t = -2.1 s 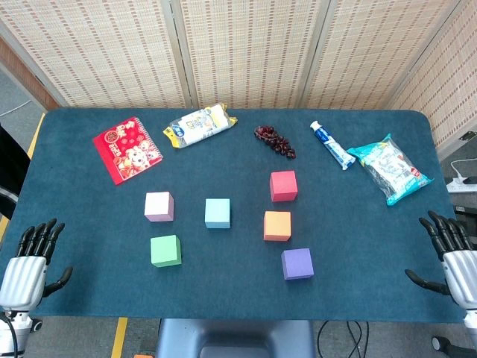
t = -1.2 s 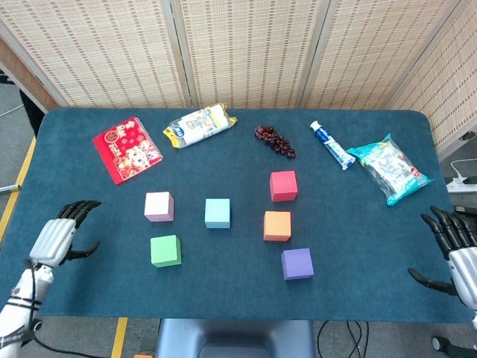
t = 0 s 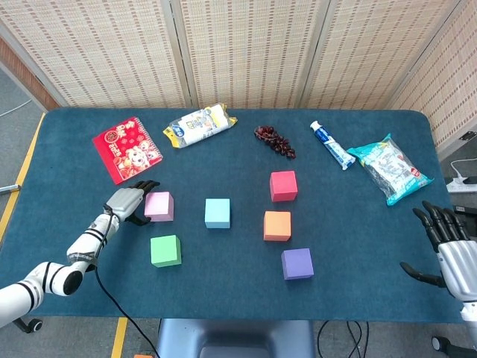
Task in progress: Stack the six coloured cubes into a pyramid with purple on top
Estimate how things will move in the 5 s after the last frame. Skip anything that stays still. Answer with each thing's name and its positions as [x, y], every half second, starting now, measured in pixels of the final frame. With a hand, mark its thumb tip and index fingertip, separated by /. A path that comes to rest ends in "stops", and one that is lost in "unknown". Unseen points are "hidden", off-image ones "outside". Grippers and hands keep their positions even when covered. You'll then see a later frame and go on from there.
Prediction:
pink cube: [159, 207] [174, 209] [191, 214] [193, 212] [195, 213] stops
left robot hand: [150, 219]/[160, 183] [167, 222]/[177, 194] [184, 227]/[195, 199] [186, 223]/[197, 196] [189, 224]/[200, 197] [189, 224]/[201, 197] [190, 224]/[202, 197] [189, 227]/[203, 198] [186, 231]/[204, 198] [186, 226]/[201, 189] [164, 216]/[177, 181]
right robot hand: [400, 263]/[414, 209] [404, 264]/[417, 210] [407, 265]/[421, 211] [410, 266]/[426, 212] [412, 266]/[428, 213] [414, 266]/[431, 213] [414, 266]/[432, 213] [415, 267]/[433, 213] [416, 267]/[434, 213] [417, 267]/[435, 213] [373, 262]/[373, 208]

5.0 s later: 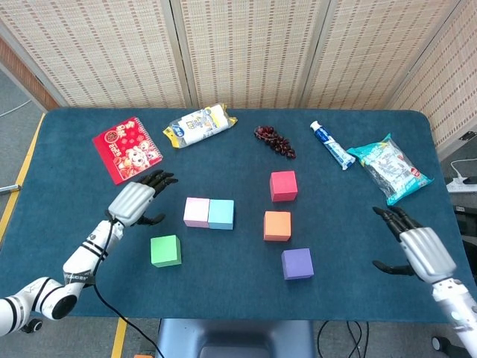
orange cube: [277, 226] [277, 226] [277, 226] [275, 225] [264, 220] [250, 215] [248, 215] [246, 215] stops
left robot hand: [164, 216]/[177, 181] [157, 222]/[170, 189] [153, 227]/[167, 193] [150, 228]/[163, 194] [150, 228]/[163, 193] [148, 228]/[160, 192] stops
right robot hand: [373, 262]/[373, 208] [317, 250]/[308, 203] [291, 242]/[282, 207] [283, 238]/[278, 209] [271, 233]/[267, 203] [259, 226]/[252, 198] [255, 227]/[249, 198] [253, 227]/[248, 198] [251, 227]/[246, 197] [250, 226]/[244, 197] [249, 227]/[238, 187]

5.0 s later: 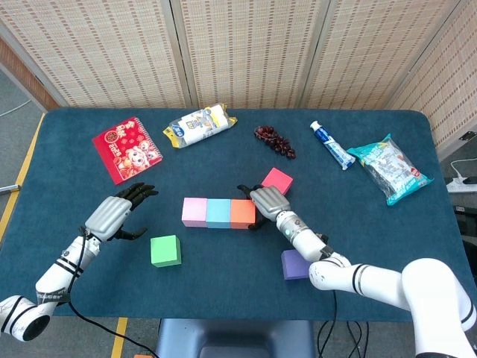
green cube: [165, 251] [165, 251] [165, 251] [165, 251] [165, 251] [165, 251] [165, 251] [165, 251] [166, 250] [167, 248] [175, 235]
left robot hand: [146, 229]/[158, 192] [147, 229]/[158, 192] [147, 229]/[158, 192] [145, 229]/[156, 192] [141, 230]/[151, 192] [138, 231]/[148, 193] [136, 251]/[149, 218] [150, 267]/[163, 227] [155, 265]/[165, 230] [159, 263]/[168, 232] [166, 250]/[175, 219]
right robot hand: [249, 227]/[238, 187] [250, 231]/[236, 189] [259, 227]/[243, 182] [267, 217]/[251, 172] [259, 217]/[241, 172] [256, 217]/[240, 173] [305, 211]/[291, 160] [355, 232]/[350, 176] [367, 242]/[363, 185] [370, 243]/[368, 186] [374, 244]/[375, 187]

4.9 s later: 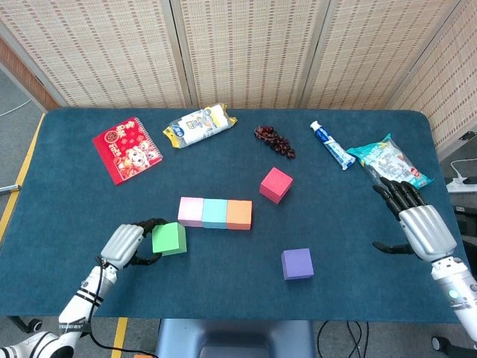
green cube: [169, 239] [197, 221] [200, 208] stops
left robot hand: [161, 254]/[168, 223] [184, 233]/[200, 203] [188, 219]/[204, 190] [188, 213]/[203, 185] [189, 213]/[201, 186] [189, 214]/[201, 186] [191, 216]/[203, 188] [191, 216]/[203, 187] [190, 216]/[203, 186] [188, 218]/[203, 182] [166, 214]/[178, 176]
right robot hand: [373, 243]/[373, 186] [378, 245]/[381, 188] [382, 247]/[388, 189] [385, 248]/[392, 189] [388, 248]/[396, 190] [392, 248]/[399, 190] [394, 248]/[402, 190] [394, 248]/[402, 190] [393, 248]/[402, 190] [393, 248]/[401, 190] [370, 241]/[377, 184]
human hand: outside outside outside outside outside outside outside outside outside [22, 107]/[22, 114] [32, 123]/[30, 130]

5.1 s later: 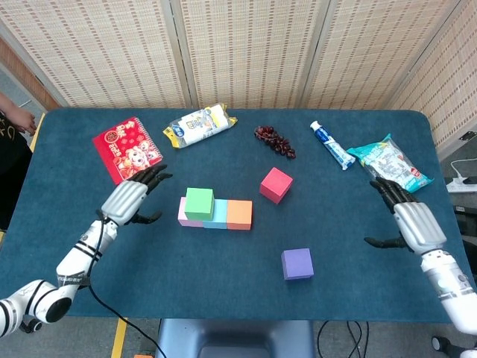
red cube: [277, 185] [277, 185] [277, 185] [277, 185] [278, 183] [278, 186] [260, 207] [241, 207] [234, 206] [228, 205] [226, 205]
left robot hand: [161, 213]/[172, 175] [140, 226]/[148, 195] [130, 233]/[137, 200] [123, 234]/[129, 200] [119, 235]/[124, 201] [115, 236]/[120, 203] [110, 239]/[115, 205] [108, 243]/[113, 209] stops
right robot hand: [364, 239]/[370, 182] [314, 222]/[318, 172] [279, 206]/[286, 162] [268, 196]/[276, 159] [271, 194]/[278, 163] [274, 197]/[276, 164] [261, 221]/[250, 185] [241, 221]/[231, 187] [234, 221]/[225, 187] [228, 219]/[220, 186] [227, 219]/[218, 186]

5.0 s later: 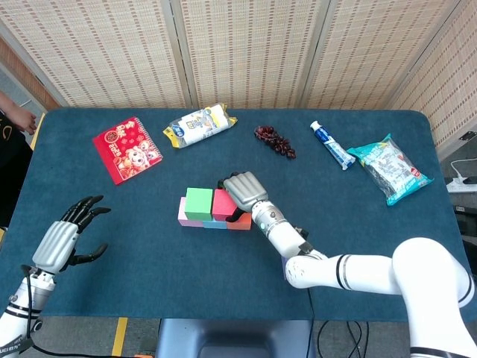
left robot hand: [106, 244]/[110, 210] [106, 244]/[110, 210] [105, 244]/[109, 210] [105, 244]/[109, 210] [106, 245]/[110, 210] [107, 246]/[112, 211] [108, 245]/[113, 211] [109, 245]/[113, 210] [111, 245]/[114, 210] [115, 245]/[119, 209] [116, 245]/[120, 210]
right robot hand: [227, 219]/[218, 186] [224, 219]/[215, 186] [222, 219]/[214, 186] [223, 220]/[213, 183] [225, 222]/[212, 180] [230, 221]/[217, 180] [229, 223]/[216, 183] [231, 225]/[218, 184] [239, 221]/[225, 178] [270, 224]/[256, 178] [312, 259]/[292, 209]

